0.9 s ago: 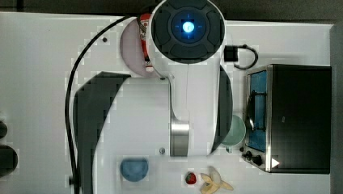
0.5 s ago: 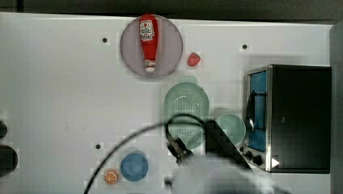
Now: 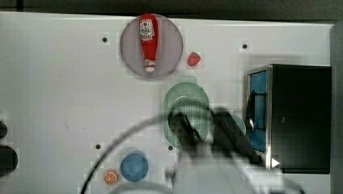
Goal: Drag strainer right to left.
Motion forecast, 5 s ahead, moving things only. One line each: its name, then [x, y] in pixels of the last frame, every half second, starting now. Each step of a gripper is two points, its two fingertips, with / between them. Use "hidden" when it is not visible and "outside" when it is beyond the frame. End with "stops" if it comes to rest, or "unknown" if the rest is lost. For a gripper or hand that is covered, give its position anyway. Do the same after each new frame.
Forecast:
green oval strainer: [186, 116] [186, 116] [186, 116] [184, 115] [177, 114] [162, 113] [146, 115] [131, 114] [115, 112] [100, 109] [88, 109]
gripper: [206, 159]/[182, 123] [191, 136]/[177, 114] [177, 123]/[171, 100] [166, 125]/[163, 104] [162, 125]/[161, 103] [144, 122]/[143, 100] [126, 128]/[126, 106] [111, 121]/[112, 100] [95, 123]/[97, 101] [82, 116]/[84, 94] [64, 119]/[66, 97]

